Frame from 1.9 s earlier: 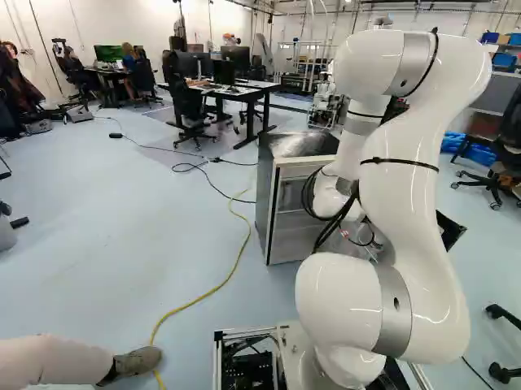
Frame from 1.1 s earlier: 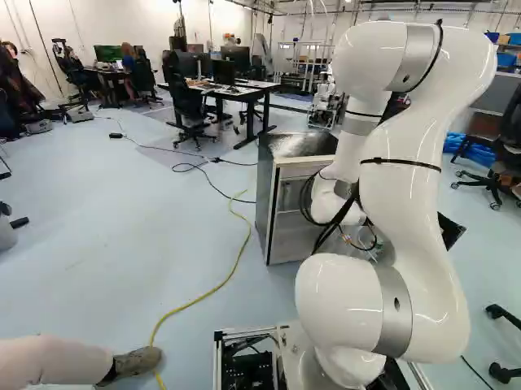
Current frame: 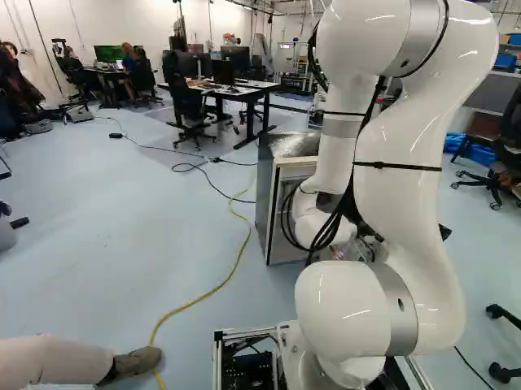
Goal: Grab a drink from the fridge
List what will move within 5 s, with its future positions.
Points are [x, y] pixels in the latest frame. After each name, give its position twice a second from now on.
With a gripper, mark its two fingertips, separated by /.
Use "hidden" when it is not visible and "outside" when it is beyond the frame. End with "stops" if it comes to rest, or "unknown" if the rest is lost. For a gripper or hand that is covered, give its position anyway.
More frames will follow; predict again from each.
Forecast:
robot's right gripper: [387, 216]/[400, 225] [372, 210]/[386, 217] [355, 201]/[368, 206] [342, 192]/[354, 198] [324, 186]/[336, 191] [304, 180]/[316, 184] [289, 176]/[300, 178] [287, 173]/[299, 175] [291, 162]/[303, 164] [293, 156]/[304, 158] [292, 152]/[303, 154]

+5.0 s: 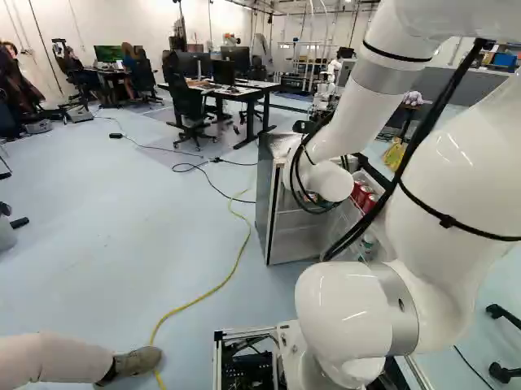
robot's right gripper: [292, 152]/[303, 154] [291, 148]/[302, 149] [292, 145]/[303, 145] [295, 141]/[305, 141] [293, 138]/[303, 138] [292, 139]/[302, 139] [285, 139]/[312, 140] [284, 140]/[312, 141] [284, 144]/[313, 145] [293, 144]/[324, 145] [307, 149]/[341, 152]

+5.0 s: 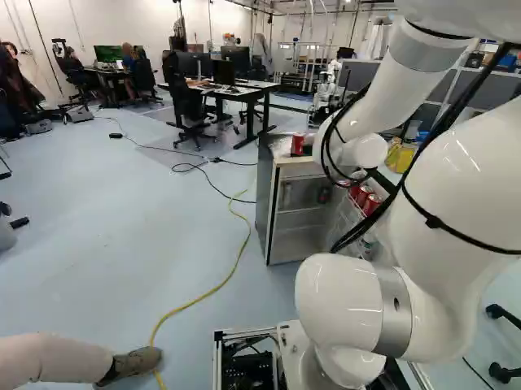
robot's right gripper: [307, 149]/[341, 152] [322, 154]/[356, 157] [336, 157]/[372, 162] [351, 159]/[389, 169] [363, 160]/[402, 176] [374, 160]/[411, 181] [381, 157]/[416, 183] [393, 158]/[427, 184] [405, 162]/[439, 189] [410, 170]/[442, 198] [406, 179]/[437, 206]

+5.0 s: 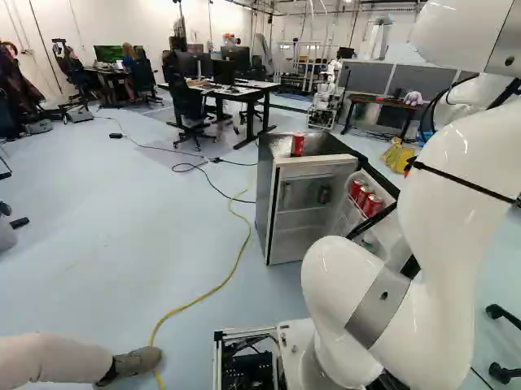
black mini fridge door: [379, 239] [379, 239] [379, 239] [377, 240] [364, 239] [348, 238] [334, 234] [326, 231] [321, 228] stops
robot's right gripper: [406, 179]/[437, 206] [402, 187]/[432, 214] [400, 191]/[429, 218] [396, 192]/[425, 220] [388, 194]/[418, 221] [380, 195]/[410, 222] [371, 196]/[401, 223] [360, 198]/[391, 225] [349, 202]/[383, 228] [340, 210]/[379, 231] [333, 217]/[375, 229]

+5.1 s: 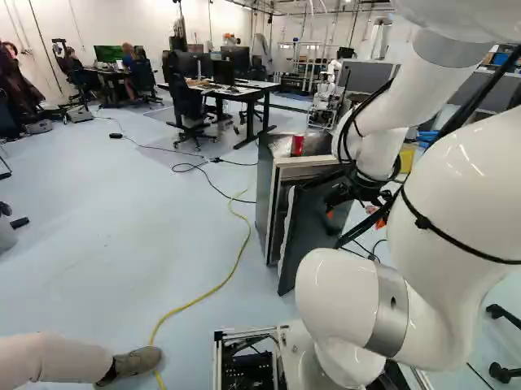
robot's right gripper: [332, 218]/[374, 227] [331, 218]/[371, 215] [336, 220]/[372, 210] [333, 222]/[368, 212] [329, 219]/[363, 208] [325, 215]/[358, 204] [321, 211]/[352, 199] [319, 208]/[349, 196] [318, 206]/[348, 194] [317, 205]/[347, 193] [316, 202]/[345, 191]

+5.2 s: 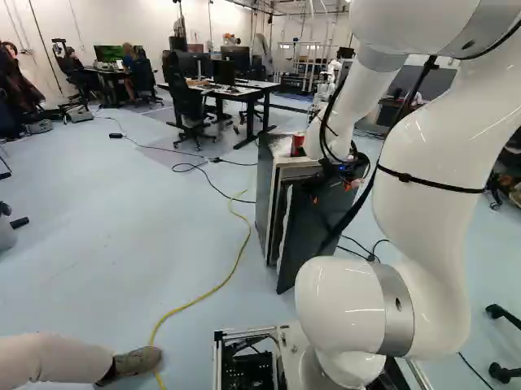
black mini fridge door: [317, 225] [317, 223] [316, 222] [315, 219] [314, 217] [314, 215] stops
robot's right gripper: [315, 201]/[344, 190] [313, 198]/[341, 187] [310, 195]/[338, 184] [308, 192]/[335, 181] [306, 189]/[333, 178] [304, 186]/[331, 175] [303, 184]/[329, 174] [302, 184]/[328, 173] [302, 182]/[328, 172] [304, 191]/[332, 181] [303, 199]/[335, 193]

